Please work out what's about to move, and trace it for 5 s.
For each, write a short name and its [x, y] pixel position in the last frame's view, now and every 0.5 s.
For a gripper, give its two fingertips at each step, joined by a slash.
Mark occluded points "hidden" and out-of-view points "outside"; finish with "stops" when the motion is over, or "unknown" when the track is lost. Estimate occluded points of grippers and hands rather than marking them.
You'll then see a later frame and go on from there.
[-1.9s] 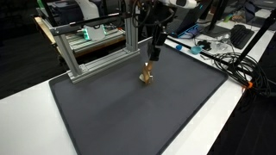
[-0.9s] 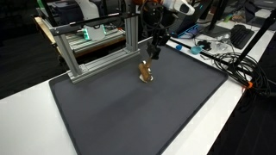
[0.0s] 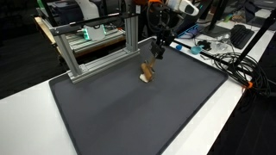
wooden dough roller: [148, 69] [151, 68] [154, 65] [152, 66] [149, 70] [147, 71] [143, 72] [137, 74] [140, 67] [146, 59] [148, 58]
gripper: [160, 52]/[157, 47] [162, 51]/[159, 47] [163, 45]/[160, 42] [162, 47]/[158, 43] [161, 54]/[158, 50] [160, 56]/[158, 51] [158, 57]/[156, 52] [149, 62]/[148, 57] [152, 48]/[154, 44] [152, 37]/[156, 33] [152, 40]/[158, 38]

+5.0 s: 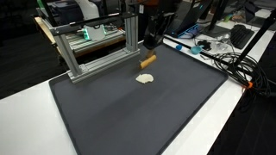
wooden dough roller: [148, 58] [144, 64] [150, 67] [147, 72] [143, 71] [142, 70] [145, 68] [145, 72] [147, 74] [148, 76] [151, 77]
gripper: [152, 40]/[158, 38] [145, 48]/[153, 47] [150, 53]/[159, 51] [145, 60]/[154, 59] [143, 60]/[152, 59] [142, 58]/[150, 57] [144, 55]/[153, 53] [146, 62]/[155, 61] [149, 64]/[158, 63] [150, 66]/[159, 64] [152, 68]/[161, 67]

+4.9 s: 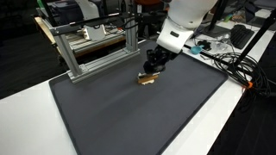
wooden dough roller: [149, 77] [155, 80] [161, 83] [166, 86] [163, 80] [158, 72] [151, 51] [141, 35] [133, 36] [126, 33] [123, 31]
gripper: [152, 67]/[160, 66] [154, 71]/[163, 69] [160, 78]/[170, 76] [163, 63]/[174, 59] [154, 53]/[164, 48] [151, 55]/[161, 50] [144, 10]/[154, 9] [134, 10]/[141, 9] [128, 15]/[136, 13] [117, 12]/[125, 10] [115, 6]/[123, 4]

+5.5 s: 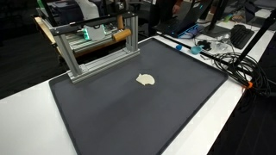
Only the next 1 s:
gripper: [114, 8]/[121, 6] [112, 9]/[120, 7] [104, 1]/outside

